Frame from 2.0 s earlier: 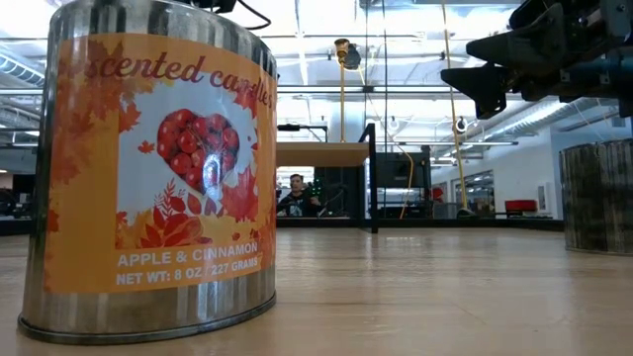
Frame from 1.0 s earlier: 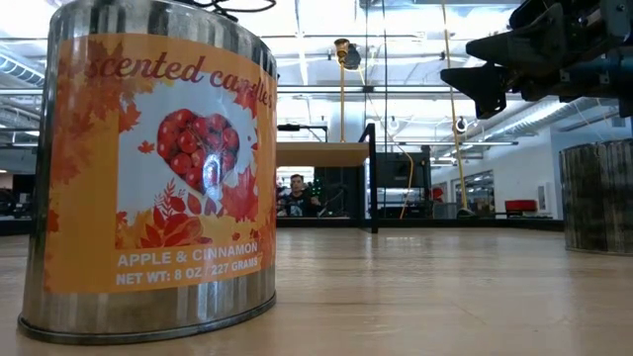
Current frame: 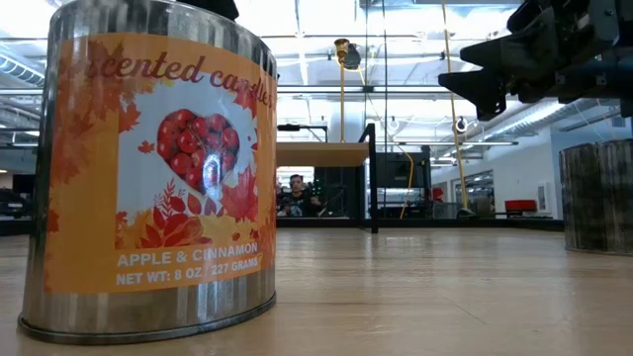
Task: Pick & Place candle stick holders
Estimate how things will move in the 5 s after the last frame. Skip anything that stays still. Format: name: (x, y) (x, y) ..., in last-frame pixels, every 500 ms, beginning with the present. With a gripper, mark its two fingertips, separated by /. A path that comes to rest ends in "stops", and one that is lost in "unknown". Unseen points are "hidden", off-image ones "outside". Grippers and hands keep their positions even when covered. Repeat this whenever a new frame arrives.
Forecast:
metal candle tin with orange label: (156, 173) (156, 173) (156, 173) (154, 172) (158, 172) (203, 149) (257, 109) (270, 103) (260, 115) (255, 117) (252, 118)
robot's left gripper: (251, 51)/(252, 42) (292, 95)/(291, 85) (289, 137)/(272, 125) (307, 172)/(290, 159) (291, 184)/(282, 179) (297, 164)/(297, 164) (288, 94)/(288, 94) (260, 104)/(260, 104) (254, 110)/(254, 110) (251, 112)/(252, 112) (255, 108)/(258, 107)
robot's right gripper: (461, 59)/(442, 80) (461, 60)/(442, 81) (462, 69)/(443, 89) stops

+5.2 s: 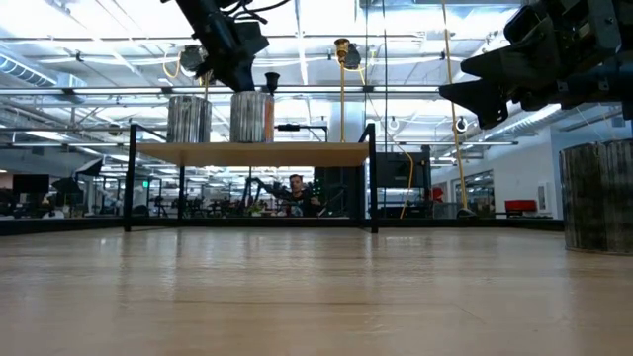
metal candle tin with orange label: (607, 197) (607, 197) (607, 197) (607, 197) (608, 197) (611, 197) (614, 198) (614, 198) (612, 197) (611, 197) (591, 187)
robot's left gripper: (256, 105)/(259, 104) (261, 47)/(263, 45) (240, 7)/(240, 5) (205, 66)/(202, 65) (205, 76)/(202, 74) stops
robot's right gripper: (463, 71)/(443, 91) (461, 63)/(442, 87) outside (503, 38)/(465, 73) (606, 91)/(538, 114) outside/(595, 145) (571, 107)/(539, 112) (597, 125)/(568, 126) (580, 154)/(555, 153) (570, 157)/(552, 156) (539, 142)/(538, 142)

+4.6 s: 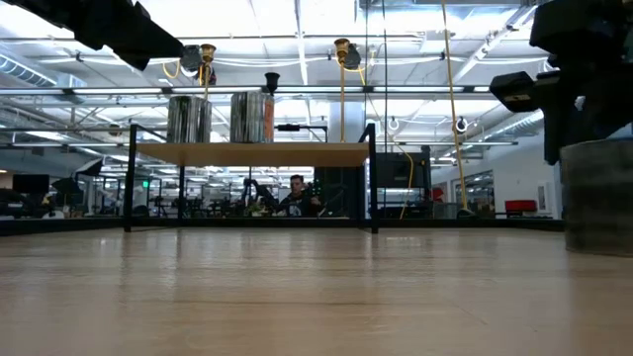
metal candle tin with orange label: (610, 197) (586, 185) (575, 188) (578, 194) (584, 194) (590, 194) (533, 150) (399, 51) (340, 31) (345, 99) (344, 114)
robot's left gripper: (206, 76)/(203, 74) (205, 76)/(203, 74) (205, 76)/(203, 74) (205, 76)/(203, 74) (205, 76)/(203, 74) (205, 77)/(203, 75) (205, 77)/(203, 75) (209, 79)/(207, 77) (216, 84)/(215, 83) stops
robot's right gripper: (559, 155)/(552, 154) (532, 135)/(531, 135) (523, 147)/(522, 147) (523, 140)/(507, 141) (531, 154)/(509, 155) (531, 175)/(514, 174) (507, 142)/(506, 142) outside (339, 39)/(339, 39) (351, 89)/(351, 89) (359, 104)/(359, 104)

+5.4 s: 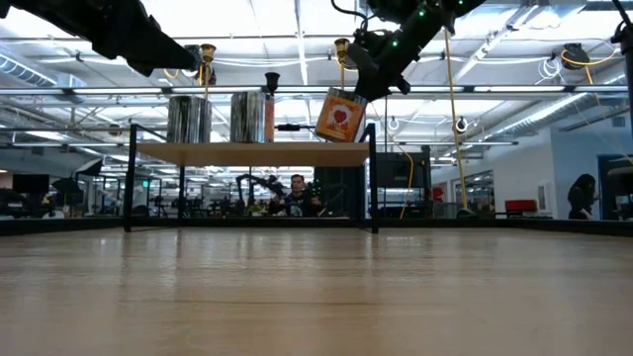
robot's left gripper: (216, 86)/(214, 84) (216, 86)/(214, 84) (216, 86)/(214, 84) (216, 86)/(214, 85) (200, 58)/(198, 56) (172, 38)/(168, 36) (165, 60)/(162, 59) (170, 84)/(168, 83) (161, 98)/(158, 98) (167, 112)/(164, 111) (167, 114)/(164, 112)
robot's right gripper: (354, 104)/(354, 104) (354, 104)/(354, 104) (348, 99)/(352, 100) (345, 82)/(349, 83) (363, 30)/(365, 33) (390, 45)/(389, 48) (432, 65)/(430, 68) (457, 68)/(452, 71) (471, 109)/(467, 112) (483, 105)/(476, 109) (497, 108)/(490, 113)

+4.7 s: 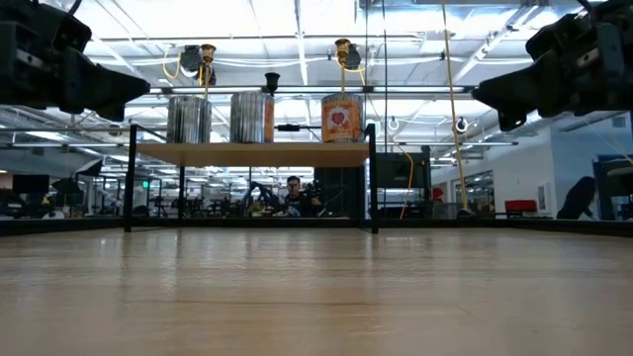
robot's right gripper: (484, 98)/(478, 103) (498, 108)/(491, 113) (487, 118)/(484, 122) (484, 103)/(481, 108) stops

